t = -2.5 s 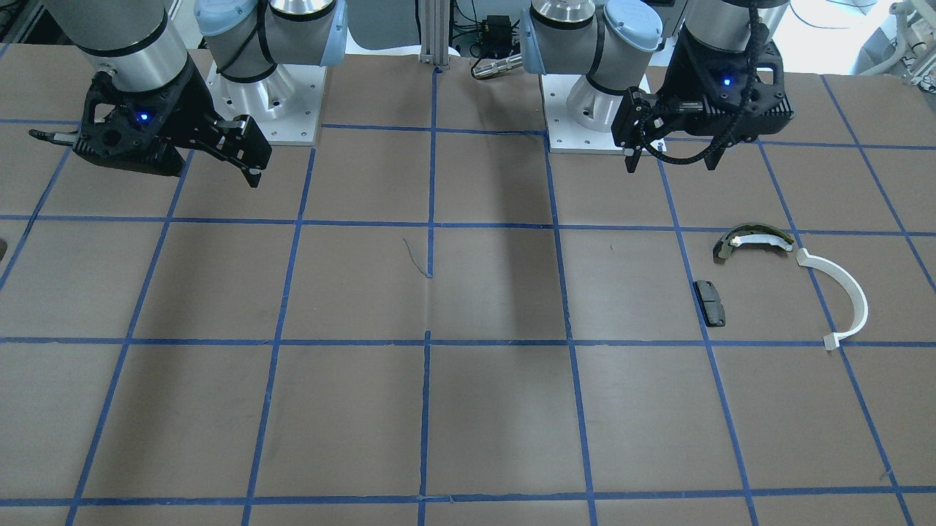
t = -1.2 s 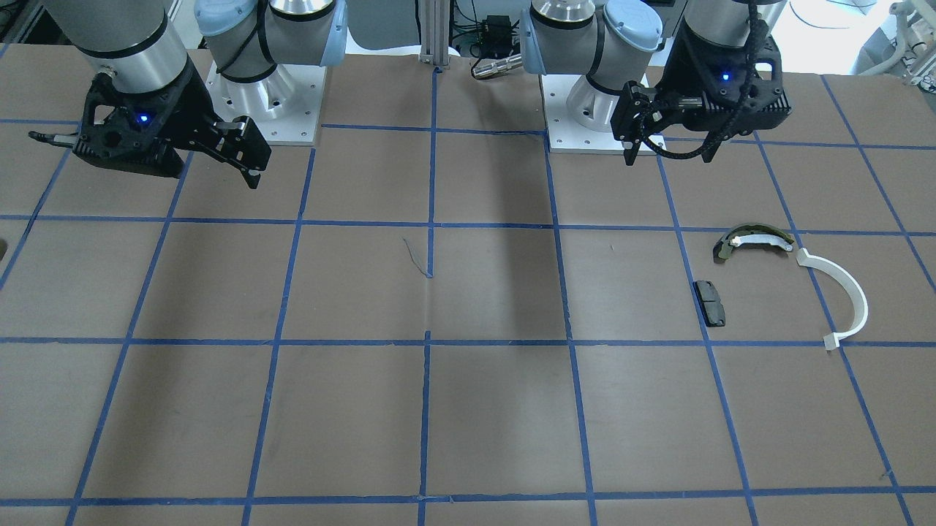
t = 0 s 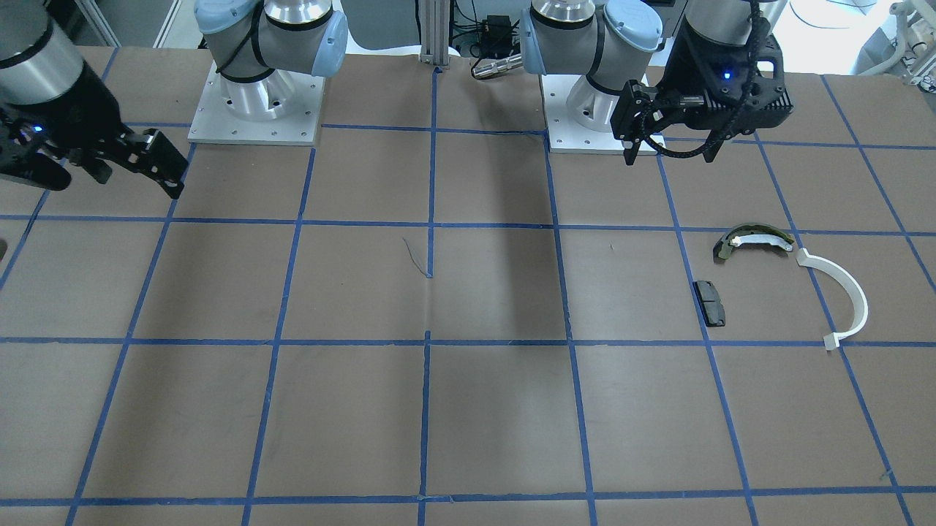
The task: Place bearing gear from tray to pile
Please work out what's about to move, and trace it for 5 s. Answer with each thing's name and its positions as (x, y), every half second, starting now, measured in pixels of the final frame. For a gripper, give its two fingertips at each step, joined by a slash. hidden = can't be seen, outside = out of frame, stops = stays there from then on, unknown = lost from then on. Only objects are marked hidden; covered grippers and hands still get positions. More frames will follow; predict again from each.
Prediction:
robot's right gripper: (175, 192)/(109, 178) (58, 195)/outside outside outside outside outside outside outside outside outside outside

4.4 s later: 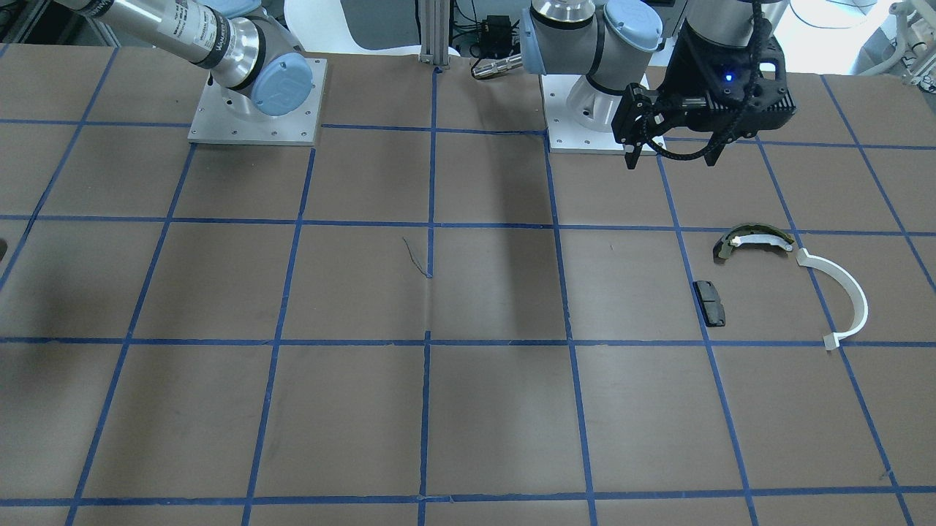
robot's left gripper: (704, 163)/(631, 166) (704, 163)/(632, 166) (703, 163)/(631, 166) (703, 163)/(631, 166) (703, 163)/(631, 166) (703, 165)/(631, 167) (703, 165)/(630, 168) (703, 166)/(631, 169) (706, 175)/(633, 178) (666, 231)/(601, 231) (628, 269)/(572, 269)
robot's right gripper: outside outside outside outside outside (14, 307)/outside (209, 322)/(195, 318) (376, 303)/(362, 300) (440, 291)/(427, 289) (460, 293)/(437, 290) (403, 318)/(351, 311)

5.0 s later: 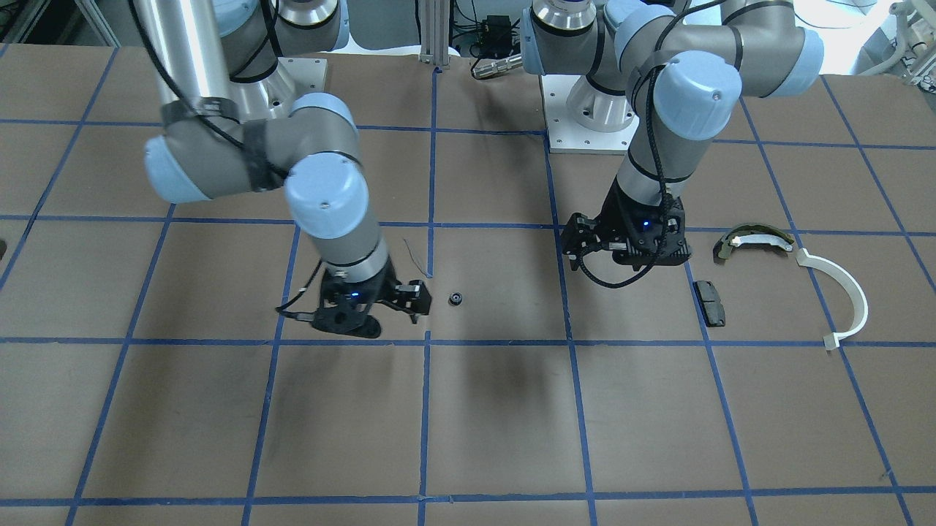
robot's left gripper: (632, 267)/(576, 266) (566, 282)/(514, 283) (500, 289)/(450, 289) (481, 296)/(435, 297) (475, 305)/(434, 304) (464, 311)/(448, 310) (494, 319)/(478, 320) (590, 324)/(572, 324) (694, 322)/(676, 321) (768, 313)/(751, 311) (778, 310)/(760, 309)
robot's right gripper: (416, 315)/(365, 309) (245, 326)/(190, 319) (85, 296)/(28, 298) outside outside outside outside outside outside outside (10, 314)/outside

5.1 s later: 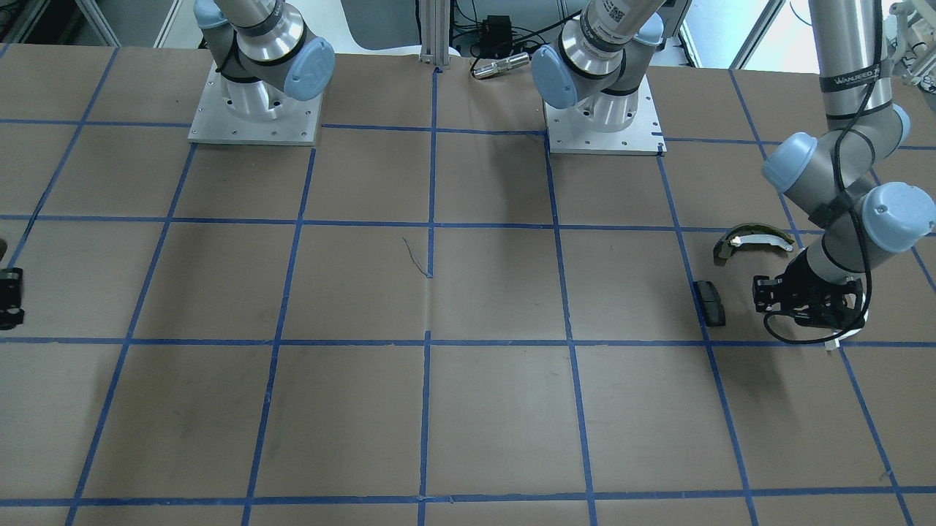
robot's left gripper: (781, 310)/(759, 309) (804, 300)/(751, 298) (779, 283)/(724, 287) (731, 262)/(671, 271) (679, 234)/(612, 240) (651, 242)/(588, 249) (576, 272)/(520, 282) (503, 289)/(452, 299) (485, 294)/(441, 302) (477, 297)/(447, 302) (469, 305)/(456, 307)
robot's right gripper: (37, 322)/(19, 325) (225, 334)/(210, 332) (375, 323)/(361, 321) (454, 298)/(441, 295) (475, 292)/(451, 288) (465, 305)/(416, 297) (375, 307)/(321, 297) (300, 254)/(241, 243) (288, 211)/(227, 200) (291, 200)/(230, 190) (289, 193)/(227, 186)

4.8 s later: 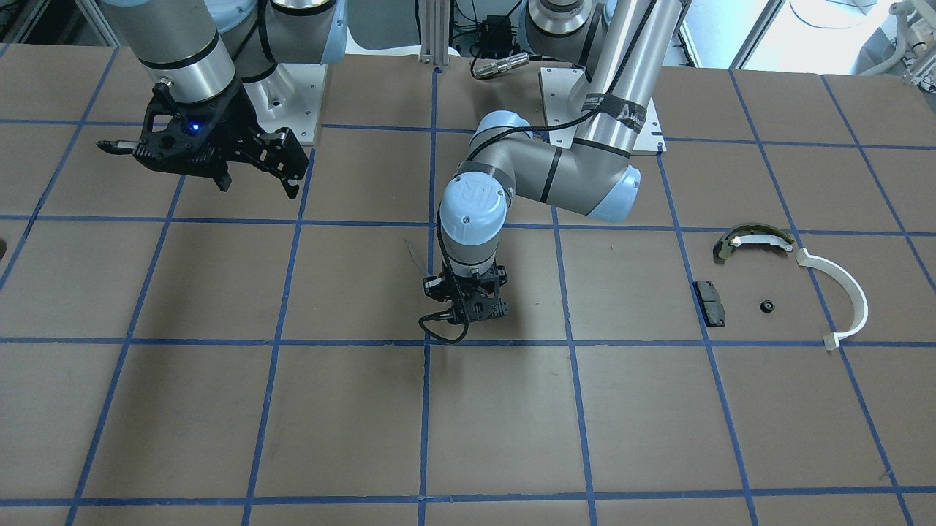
robot's left gripper: (470, 301)/(455, 304) (481, 311)/(468, 313) (568, 308)/(554, 309) (684, 296)/(670, 296) (751, 294)/(737, 292) (767, 304)/(751, 302) (786, 304)/(742, 300) (806, 299)/(753, 295) (784, 274)/(724, 276) (705, 217)/(635, 220) (659, 196)/(587, 197)
robot's right gripper: (291, 194)/(230, 187) (274, 187)/(209, 180) (250, 174)/(184, 166) (247, 175)/(178, 165) (252, 178)/(183, 169) (259, 177)/(191, 169) stops

